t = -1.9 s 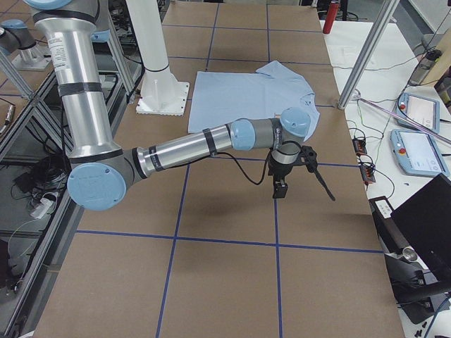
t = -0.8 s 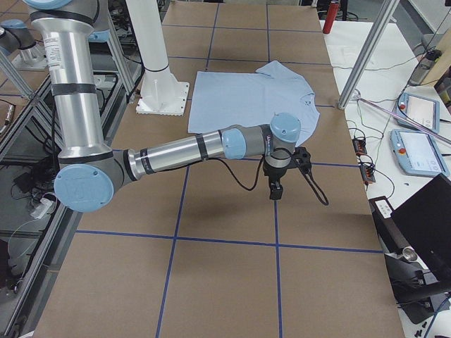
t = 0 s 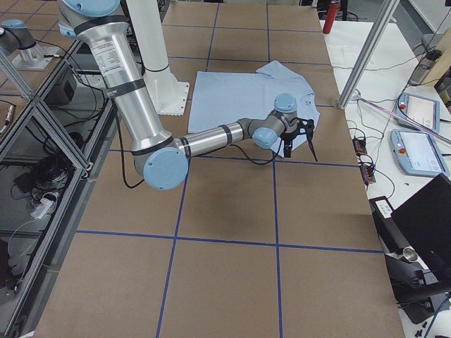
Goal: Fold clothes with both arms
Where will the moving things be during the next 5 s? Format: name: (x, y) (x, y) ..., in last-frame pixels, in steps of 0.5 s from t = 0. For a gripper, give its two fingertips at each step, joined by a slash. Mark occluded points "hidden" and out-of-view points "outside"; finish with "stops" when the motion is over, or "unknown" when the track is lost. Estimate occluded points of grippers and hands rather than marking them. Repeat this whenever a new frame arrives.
robot's left gripper: outside outside outside outside outside outside outside outside (270, 15)/(267, 19) (277, 46)/(278, 51) (278, 54)/(280, 59)
robot's right gripper: (290, 140)/(288, 156) (289, 143)/(286, 157) (288, 146)/(285, 159) (285, 148)/(283, 160) (282, 153)/(281, 156) (281, 142)/(281, 143) (282, 106)/(282, 106) (284, 96)/(281, 103) (282, 83)/(276, 96) (272, 82)/(266, 96) (269, 80)/(263, 95)

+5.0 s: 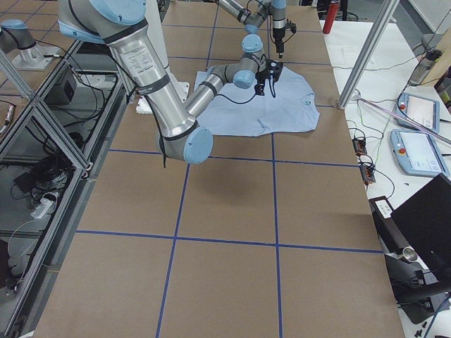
robot's left gripper: (278, 54)/(280, 59) (275, 58)/(277, 63) (275, 62)/(275, 64) (278, 62)/(278, 62) (280, 74)/(280, 74) (278, 77)/(280, 79) (263, 63)/(267, 64) (252, 59)/(255, 60) stops
robot's right gripper: (269, 80)/(263, 95) (268, 80)/(263, 95) (268, 81)/(263, 96) (268, 81)/(263, 96) (268, 82)/(263, 96) (268, 83)/(262, 98) (249, 90)/(242, 104) (215, 107)/(206, 117) (200, 118)/(190, 126) (195, 125)/(186, 131) (192, 130)/(189, 133)

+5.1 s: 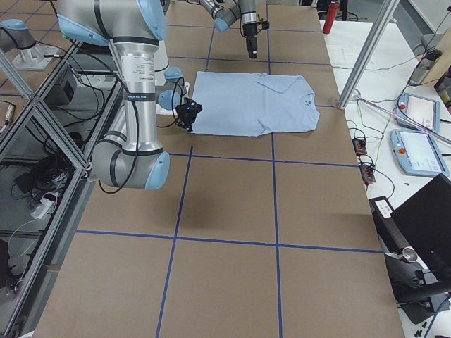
light blue t-shirt: (253, 104) (253, 103) (253, 103) (253, 103) (253, 103) (253, 103) (253, 103) (253, 103) (255, 103) (264, 102) (270, 101)
robot's left gripper: (251, 59)/(255, 59) (238, 63)/(243, 64) (213, 65)/(218, 70) (198, 68)/(203, 74) (196, 71)/(199, 75) (198, 73)/(198, 73) (192, 77)/(192, 77) (189, 72)/(189, 72) (206, 63)/(206, 63) (235, 52)/(235, 52) (253, 53)/(253, 53)
robot's right gripper: (192, 131)/(190, 132) (190, 127)/(190, 127) (189, 125)/(188, 125) (188, 125)/(188, 125) (188, 125)/(188, 125) (189, 126)/(188, 126) (189, 125)/(189, 125) (189, 120)/(189, 120) (205, 110)/(204, 110) (237, 107)/(237, 107) (267, 111)/(267, 111)

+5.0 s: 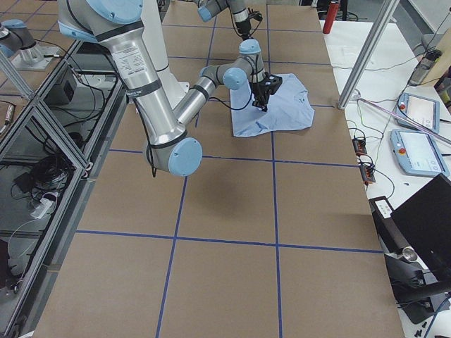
robot's left gripper: (252, 53)/(252, 53) (272, 56)/(272, 56) (283, 62)/(283, 62) (288, 65)/(288, 65) (291, 62)/(291, 63) stops
robot's right gripper: (265, 111)/(265, 111) (291, 115)/(291, 115) (302, 119)/(301, 119) (302, 122)/(302, 122) (303, 122)/(303, 122) (300, 119)/(297, 124) (267, 126)/(261, 134) (254, 131)/(248, 139) (251, 131)/(246, 138) (249, 133)/(249, 133) (243, 129)/(243, 129)

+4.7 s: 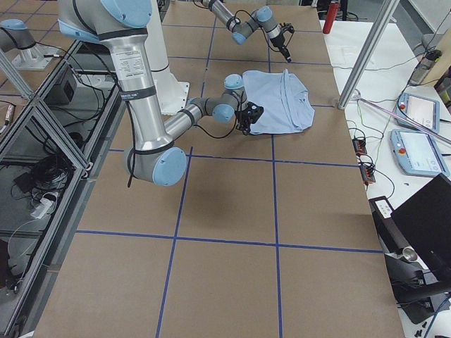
light blue t-shirt: (278, 102) (255, 108) (232, 115) (215, 120) (215, 120) (215, 120) (215, 120) (215, 120) (217, 119) (220, 117) (231, 112)
robot's left gripper: (288, 60)/(290, 62) (288, 60)/(290, 62) (275, 58)/(277, 60) (256, 57)/(259, 57) (234, 72)/(237, 74) (230, 80)/(233, 82) (230, 81)/(231, 84) (228, 83)/(230, 85) (229, 84)/(230, 85) (237, 81)/(237, 81) (255, 76)/(255, 76)
robot's right gripper: (248, 131)/(248, 131) (235, 127)/(235, 127) (188, 117)/(188, 117) (166, 107)/(163, 111) (210, 107)/(198, 118) (229, 110)/(217, 122) (230, 110)/(217, 122) (230, 110)/(217, 122) (230, 110)/(217, 122) (230, 109)/(218, 122) (233, 110)/(221, 122)

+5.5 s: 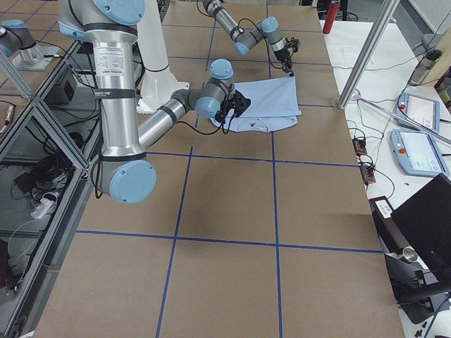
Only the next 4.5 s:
robot's left gripper: (294, 76)/(294, 76) (301, 73)/(301, 75) (283, 57)/(282, 60) (280, 55)/(279, 57) (280, 55)/(279, 58) (280, 55)/(279, 58) (280, 56)/(279, 58) (280, 56)/(279, 58) (279, 55)/(279, 57) (276, 52)/(275, 55)
robot's right gripper: (237, 109)/(225, 122) (242, 102)/(231, 116) (239, 97)/(230, 110) (229, 100)/(221, 112) (224, 107)/(217, 116) (219, 112)/(219, 113) (217, 113)/(217, 113) (214, 116)/(212, 118) (215, 107)/(211, 114) (218, 109)/(218, 114)

